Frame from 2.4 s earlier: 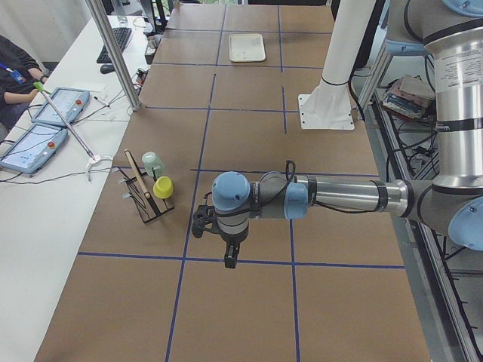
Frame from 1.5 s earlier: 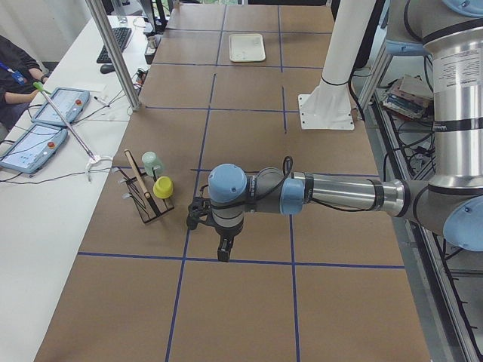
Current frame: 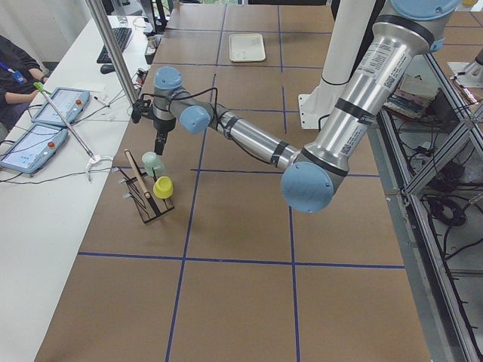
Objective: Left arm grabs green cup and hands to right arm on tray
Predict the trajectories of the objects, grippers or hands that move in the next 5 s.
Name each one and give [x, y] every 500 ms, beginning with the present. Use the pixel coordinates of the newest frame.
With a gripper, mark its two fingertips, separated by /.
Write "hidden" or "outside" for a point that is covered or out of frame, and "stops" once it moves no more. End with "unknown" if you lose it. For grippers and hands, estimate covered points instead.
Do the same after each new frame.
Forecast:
pale green cup: [153, 164] [153, 164] [153, 164] [153, 164] [153, 164] [153, 158] [152, 152] [155, 143] [167, 131] [179, 119] hidden
robot's left gripper: [159, 154]/[164, 137] [141, 161]/[147, 144] [140, 167]/[146, 150] [145, 168]/[150, 151] [147, 169]/[153, 152] [148, 168]/[153, 153] [147, 165]/[151, 154] [147, 140]/[151, 128] [154, 125]/[155, 112] [174, 124]/[174, 110] [206, 106]/[203, 93]
robot's right gripper: [254, 3]/outside [254, 3]/outside [254, 3]/outside [254, 3]/outside [254, 3]/outside [254, 3]/outside [254, 3]/outside [254, 3]/outside [251, 4]/outside [243, 13]/[243, 8] [241, 23]/[241, 23]

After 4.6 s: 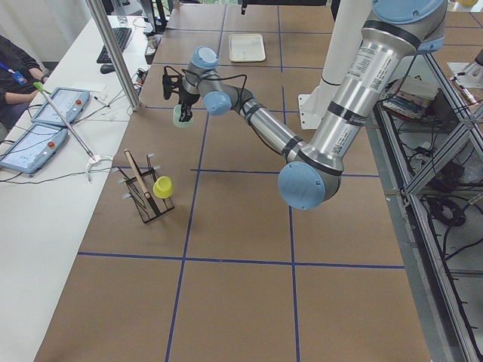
pale green cup: [182, 116] hidden hidden hidden hidden [261, 50] [262, 49] stops
robot's left gripper: [181, 121]/[180, 108] [211, 102]/[208, 89] [233, 85]/[229, 71] [241, 73]/[237, 59] [247, 66]/[242, 53] [257, 63]/[252, 51] [262, 62]/[256, 49] [263, 60]/[257, 47] stops
robot's right gripper: [243, 15]/[243, 11] [240, 25]/[241, 26] [245, 28]/[245, 36] [255, 32]/[254, 45] [268, 31]/[266, 48] [268, 30]/[267, 47] [266, 30]/[264, 48] [263, 32]/[262, 49] [261, 34]/[260, 48] [260, 39]/[260, 45] [260, 42]/[260, 43]

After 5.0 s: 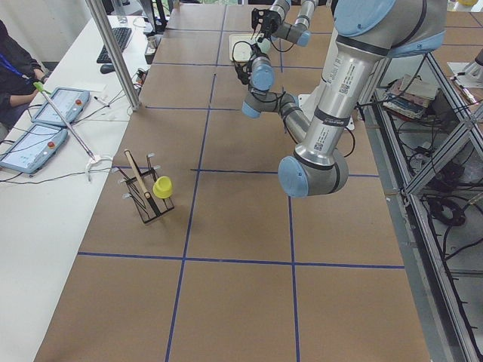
pale green cup: [263, 46] [256, 50] [250, 54] [241, 52] [231, 41] [232, 28] [237, 16] [239, 17] [241, 18] [243, 27] [244, 37]
robot's left gripper: [263, 63]/[255, 45] [253, 64]/[245, 45] [229, 80]/[220, 62] [209, 114]/[204, 96] [205, 152]/[210, 135] [203, 189]/[215, 171] [216, 223]/[226, 200] [245, 256]/[251, 229] [250, 272]/[256, 244] [249, 270]/[255, 242] [248, 269]/[254, 242]
robot's right gripper: [260, 42]/[260, 43] [259, 44]/[259, 44] [253, 51]/[253, 51] [233, 51]/[233, 52] [229, 43]/[229, 43] [233, 32]/[233, 32] [238, 24]/[238, 24] [242, 21]/[242, 21] [242, 22]/[242, 22] [245, 35]/[245, 34] [246, 43]/[246, 42]

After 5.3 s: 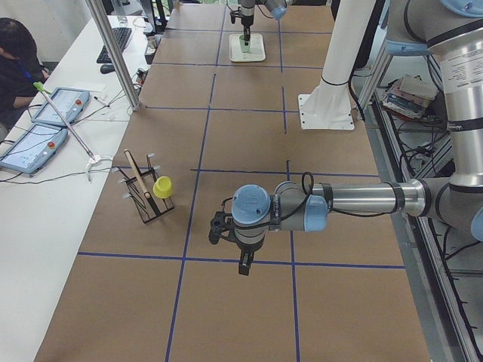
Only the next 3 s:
robot's right gripper: [246, 46]/[246, 42] [244, 35]/[243, 28] [247, 12]/[244, 6] [254, 4]/outside stops

